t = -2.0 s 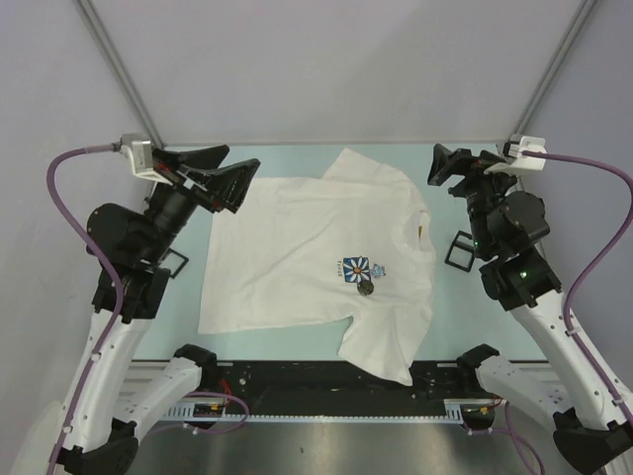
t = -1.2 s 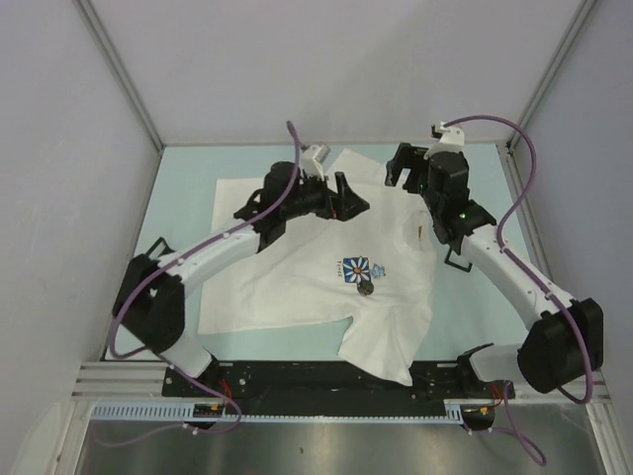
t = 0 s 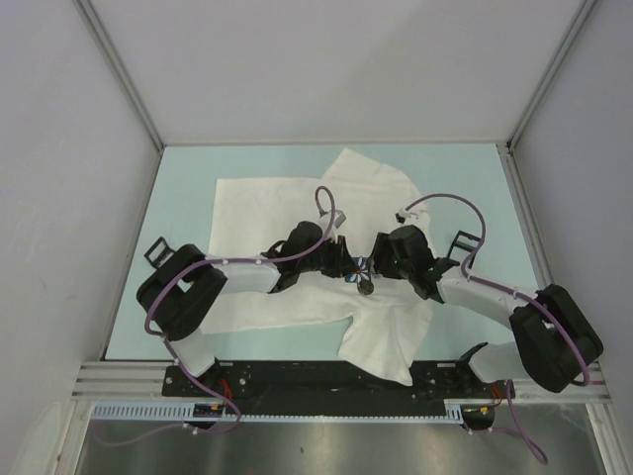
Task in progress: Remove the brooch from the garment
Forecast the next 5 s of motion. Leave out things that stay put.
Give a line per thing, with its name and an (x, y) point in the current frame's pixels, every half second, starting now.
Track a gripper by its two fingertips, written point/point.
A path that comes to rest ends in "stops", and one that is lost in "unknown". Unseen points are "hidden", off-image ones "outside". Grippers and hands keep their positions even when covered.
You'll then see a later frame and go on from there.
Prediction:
robot's left gripper: (356, 267)/(359, 267) (367, 283)/(368, 284) (362, 284)/(362, 284) (359, 284)/(359, 284) (359, 283)/(359, 283) (354, 281)/(361, 282) (344, 275)/(353, 276) (344, 279)/(352, 278) (344, 281)/(352, 280) (340, 283)/(348, 282) (337, 285)/(348, 283)
robot's right gripper: (367, 262)/(385, 265) (373, 274)/(386, 278) (370, 278)/(379, 281) (367, 280)/(375, 283) (367, 281)/(368, 281) (365, 282)/(366, 282) (360, 280)/(360, 280) (354, 280)/(356, 279) stops

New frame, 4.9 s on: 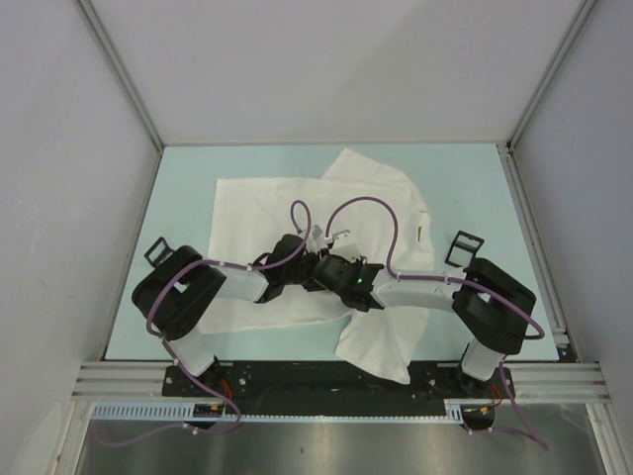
robot's left gripper: (337, 285)/(348, 283) (338, 283)/(354, 281) (358, 277)/(371, 277) (349, 280)/(368, 280) (354, 278)/(367, 279) (354, 279)/(365, 280) (360, 278)/(360, 278) (357, 279)/(358, 279) (342, 281)/(364, 285) (355, 284)/(368, 289) (356, 285)/(363, 288)
robot's right gripper: (351, 283)/(356, 281) (347, 277)/(363, 272) (373, 267)/(390, 267) (373, 268)/(388, 269) (372, 271)/(387, 273) (370, 271)/(385, 272) (368, 274)/(383, 275) (364, 278)/(377, 279) (368, 274)/(379, 276) (392, 262)/(404, 266) (390, 267)/(401, 270)

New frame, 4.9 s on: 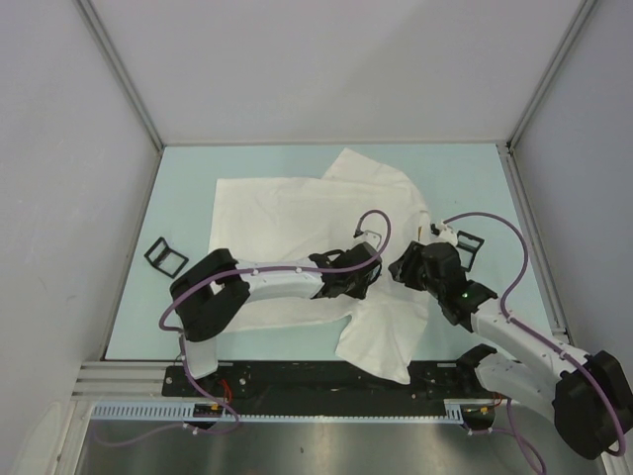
robot's left gripper: (355, 285)/(364, 288) (361, 283)/(361, 283) (357, 282)/(357, 282) (357, 281)/(357, 281) (357, 282)/(357, 282) (355, 281)/(355, 281) (352, 281)/(352, 281) (353, 281)/(353, 281) (354, 283)/(354, 283) stops
robot's right gripper: (391, 266)/(402, 270) (379, 273)/(389, 275) (373, 281)/(373, 281) (365, 280)/(365, 280) (361, 279)/(361, 279) (359, 279)/(359, 279) (357, 278)/(357, 278) (356, 279)/(356, 279) (356, 282)/(356, 282) (355, 283)/(355, 283) (364, 269)/(364, 269)

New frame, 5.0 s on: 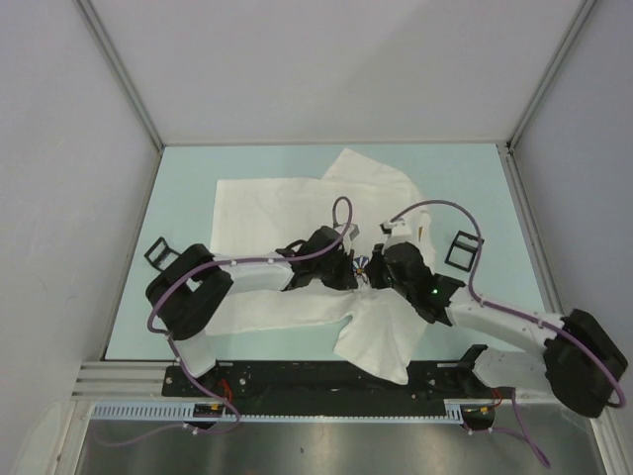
dark round brooch: (357, 284) hidden hidden hidden (355, 277) (359, 288) (354, 287) (353, 287) (350, 286) (347, 285) (343, 284)
robot's left gripper: (357, 286)/(357, 286) (363, 283)/(363, 283) (344, 283)/(344, 283) (346, 272)/(346, 272) (355, 279)/(355, 279) (352, 285)/(352, 285) (350, 285)/(350, 285) (349, 285)/(349, 285) (347, 285)/(347, 285) (343, 285)/(343, 285) (340, 283)/(340, 283)
robot's right gripper: (367, 267)/(367, 267) (390, 265)/(390, 265) (391, 270)/(392, 270) (380, 275)/(381, 276) (362, 294)/(365, 289) (363, 300)/(364, 292) (356, 293)/(357, 289) (355, 291)/(355, 290) (351, 290)/(351, 290) (348, 289)/(348, 289) (345, 287)/(345, 286)

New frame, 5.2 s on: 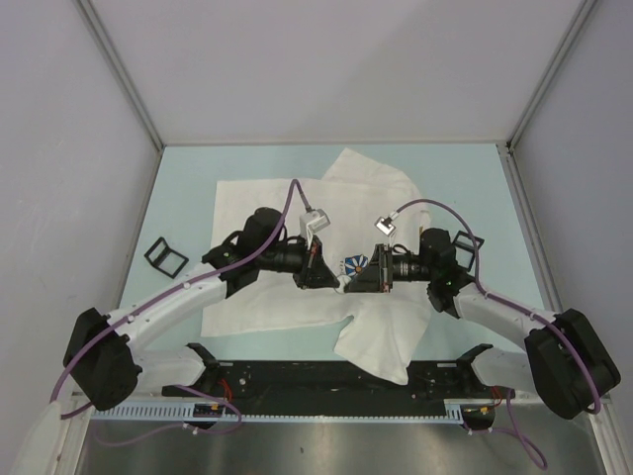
robot's left gripper: (340, 284)/(340, 284) (338, 286)/(338, 286) (336, 284)/(336, 284) (337, 276)/(337, 276) (339, 272)/(339, 272) (329, 270)/(329, 270) (231, 253)/(231, 253) (182, 255)/(182, 255) (173, 255)/(173, 255) (168, 259)/(168, 259) (167, 261)/(167, 261)
robot's right gripper: (344, 287)/(344, 287) (341, 289)/(341, 289) (340, 285)/(341, 285) (341, 277)/(342, 277) (344, 270)/(348, 271) (359, 266)/(367, 266) (365, 259)/(375, 260) (361, 255)/(370, 256) (362, 255)/(372, 257) stops

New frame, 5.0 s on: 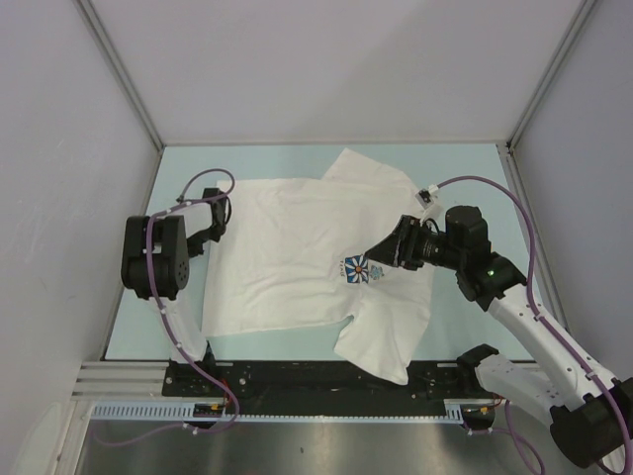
robot's left gripper: (167, 261)/(167, 261) (168, 260)/(168, 260) (167, 261)/(169, 262) (158, 256)/(177, 257) (187, 229)/(215, 227) (349, 241)/(355, 243) (364, 263)/(371, 266) (373, 267)/(374, 268) (370, 271)/(370, 271) (367, 269)/(371, 270) (353, 263)/(366, 265)
robot's right gripper: (366, 253)/(376, 255) (367, 254)/(377, 255) (369, 254)/(378, 255) (369, 254)/(379, 255) (376, 252)/(390, 255) (388, 269)/(401, 274) (405, 259)/(413, 269) (389, 261)/(400, 267) (376, 269)/(383, 271) (377, 271)/(377, 271) (382, 273)/(382, 273)

